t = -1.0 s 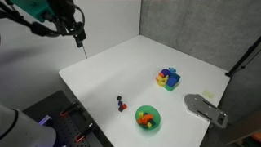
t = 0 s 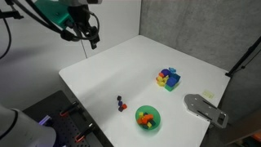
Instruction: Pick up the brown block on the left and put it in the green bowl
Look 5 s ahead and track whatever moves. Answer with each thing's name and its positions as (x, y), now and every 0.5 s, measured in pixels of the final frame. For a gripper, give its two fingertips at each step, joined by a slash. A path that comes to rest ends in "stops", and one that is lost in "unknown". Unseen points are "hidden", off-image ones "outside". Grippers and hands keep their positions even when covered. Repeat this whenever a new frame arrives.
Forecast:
dark brown block: (119, 98) (119, 98) (119, 98) (119, 98) (119, 98) (119, 98) (119, 98) (119, 98) (122, 93) (132, 94) (145, 107)
gripper: (94, 49)/(81, 40) (112, 64)/(101, 56) (121, 82)/(111, 75) (128, 89)/(118, 84) (127, 92)/(117, 88) (124, 97)/(114, 93) (122, 99)/(113, 95) (121, 99)/(116, 97) (123, 94)/(120, 93) (133, 94)/(130, 92) (146, 108)/(142, 105)

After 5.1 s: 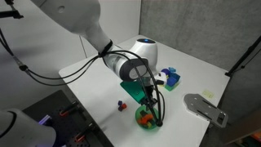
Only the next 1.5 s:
dark brown block: (146, 109) (141, 122) stops
orange block: (144, 121) (151, 123) (153, 124) (153, 124)
gripper: (148, 111)/(143, 106) (152, 110)/(141, 98) (140, 90)/(128, 79) (124, 60)/(112, 52)

